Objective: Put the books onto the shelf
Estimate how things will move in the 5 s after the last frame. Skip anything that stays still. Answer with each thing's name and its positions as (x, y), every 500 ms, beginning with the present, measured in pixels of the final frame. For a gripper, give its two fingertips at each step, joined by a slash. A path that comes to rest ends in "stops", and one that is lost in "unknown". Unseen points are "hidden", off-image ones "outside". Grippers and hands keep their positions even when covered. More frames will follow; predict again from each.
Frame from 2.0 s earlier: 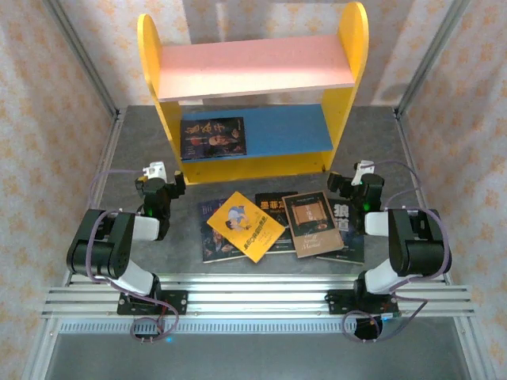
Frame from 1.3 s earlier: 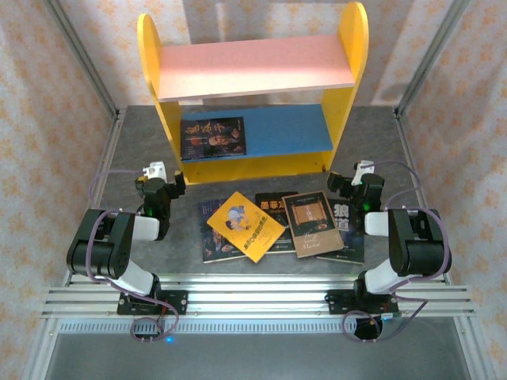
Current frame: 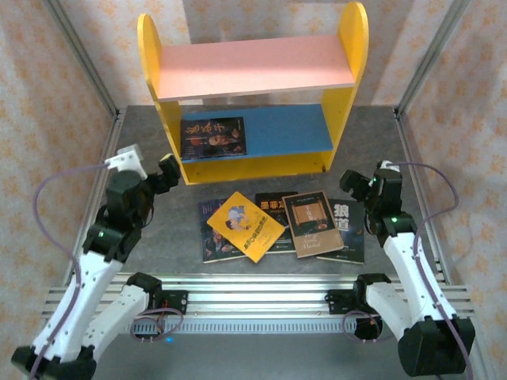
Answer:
yellow book: (246, 226) (246, 226) (246, 226) (246, 226) (246, 226) (246, 226) (245, 226) (244, 224) (243, 222) (244, 218) (245, 213)
robot's left gripper: (138, 166)/(169, 157) (196, 186)/(225, 183) (200, 199)/(229, 193) (205, 222)/(230, 212) (214, 234)/(237, 224) (216, 240)/(239, 230) (218, 240)/(240, 230) (220, 238)/(243, 230) (226, 233)/(247, 226) (230, 224)/(244, 218) (236, 218)/(247, 213)
robot's right gripper: (349, 175)/(374, 187) (313, 194)/(334, 199) (290, 200)/(310, 202) (268, 207)/(284, 206) (263, 213)/(277, 212) (263, 215)/(274, 214) (264, 219)/(273, 218) (264, 223)/(267, 223) (264, 224)/(266, 224) (264, 224)/(266, 224) (260, 223)/(268, 223)

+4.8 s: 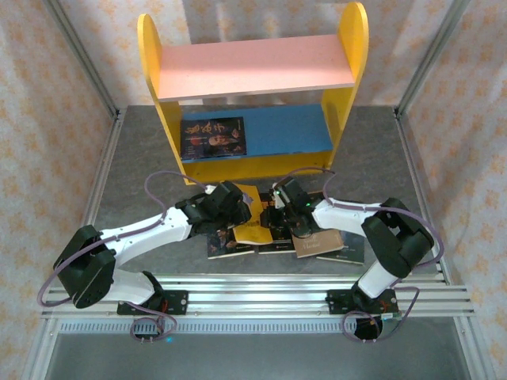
yellow book: (246, 214) (243, 213) (238, 209) (231, 192) (234, 160) (246, 151) (251, 150) (249, 146) (246, 141) (237, 139) (227, 136)
robot's left gripper: (236, 218)/(247, 214) (238, 216)/(243, 214) (235, 216)/(238, 215) (221, 202)/(224, 201) (232, 168)/(235, 167) (245, 160)/(247, 159) (251, 162)/(253, 160) (225, 166)/(237, 160) (171, 164)/(186, 156) (169, 170)/(186, 163) (188, 167)/(204, 162)
robot's right gripper: (262, 222)/(266, 223) (258, 224)/(268, 223) (260, 216)/(275, 215) (276, 200)/(294, 204) (272, 183)/(285, 192) (264, 172)/(273, 184) (272, 171)/(273, 173) (268, 165)/(268, 166) (269, 148)/(270, 148) (254, 139)/(255, 139) (246, 132)/(247, 132)

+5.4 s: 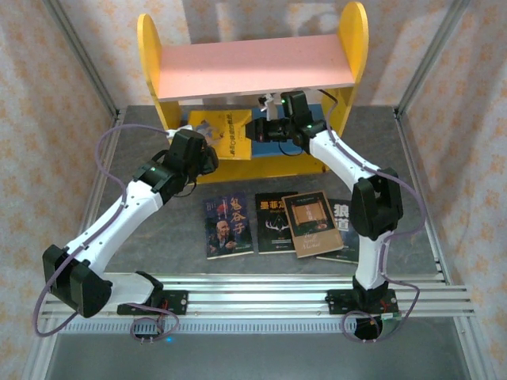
robot's left gripper: (194, 160)/(210, 155) (200, 157)/(216, 152) stops
robot's right gripper: (242, 132)/(243, 132) (239, 131)/(240, 131) (236, 128)/(237, 128) (235, 130)/(236, 130) (234, 131)/(240, 131) (238, 129)/(249, 129) (242, 135)/(254, 136) (238, 141)/(249, 141) (237, 137)/(247, 138) (236, 134)/(245, 134) (235, 133)/(245, 134)

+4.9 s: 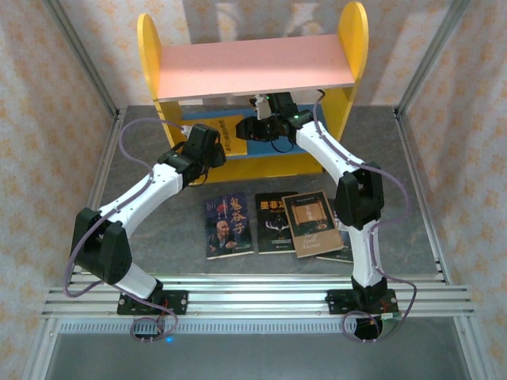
black book with antlers: (278, 222) (278, 222) (278, 222) (278, 222) (278, 222) (278, 222) (278, 222) (277, 222) (274, 221) (270, 220) (269, 218)
robot's left gripper: (201, 156)/(217, 152) (202, 155)/(217, 150) (201, 154)/(216, 150) (201, 154)/(216, 150) (197, 152)/(213, 147) (182, 178)/(198, 172) (184, 225)/(199, 219) (196, 231)/(210, 226) (199, 233)/(213, 227) (202, 233)/(216, 228) (201, 229)/(215, 224)
robot's right gripper: (236, 134)/(245, 135) (235, 132)/(244, 133) (235, 134)/(245, 134) (235, 133)/(245, 134) (234, 133)/(245, 134) (249, 146)/(261, 147) (254, 204)/(267, 203) (246, 221)/(257, 219) (238, 218)/(247, 217) (238, 217)/(241, 217) (238, 216)/(240, 216)

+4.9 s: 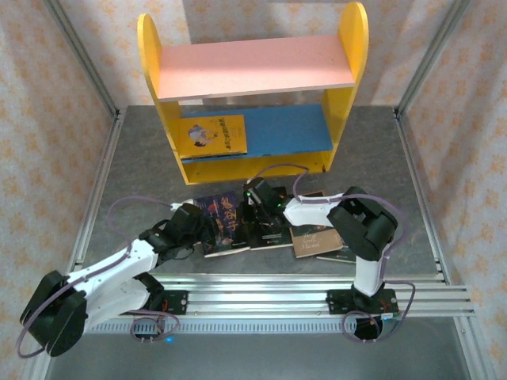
robot's left gripper: (201, 230)/(215, 225) (201, 228)/(213, 224) (203, 227)/(212, 224) (203, 226)/(211, 223) (206, 221)/(214, 218) (202, 220)/(210, 217) (199, 225)/(206, 222) stops
robot's right gripper: (238, 216)/(240, 216) (237, 216)/(239, 216) (237, 216)/(239, 216) (237, 216)/(239, 216) (237, 216)/(239, 216) (236, 215)/(238, 215) (234, 215)/(237, 215) (230, 214)/(236, 214) stops

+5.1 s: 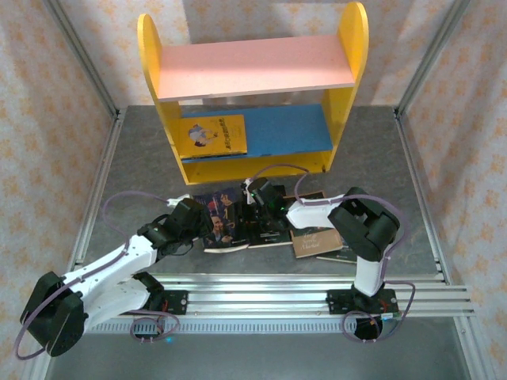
black book with antlers: (267, 216) (267, 216) (265, 215) (264, 215) (265, 215) (268, 216) (271, 217) (270, 217) (271, 218) (276, 220) (276, 220)
robot's left gripper: (198, 225)/(209, 221) (199, 225)/(209, 221) (196, 226)/(205, 223) (196, 229)/(203, 227) (197, 228)/(198, 228) (197, 225)/(198, 225) (196, 225)/(197, 225) (195, 226)/(196, 226) (195, 225)/(196, 225) (186, 227)/(195, 224) (183, 236)/(197, 231)
robot's right gripper: (230, 215)/(240, 214) (232, 216)/(238, 215) (230, 215)/(236, 215) (230, 215)/(234, 215) (227, 215)/(236, 215) (232, 216)/(241, 215) (232, 218)/(243, 217) (228, 218)/(237, 217) (235, 220)/(245, 219) (237, 227)/(249, 224) (232, 227)/(244, 224)

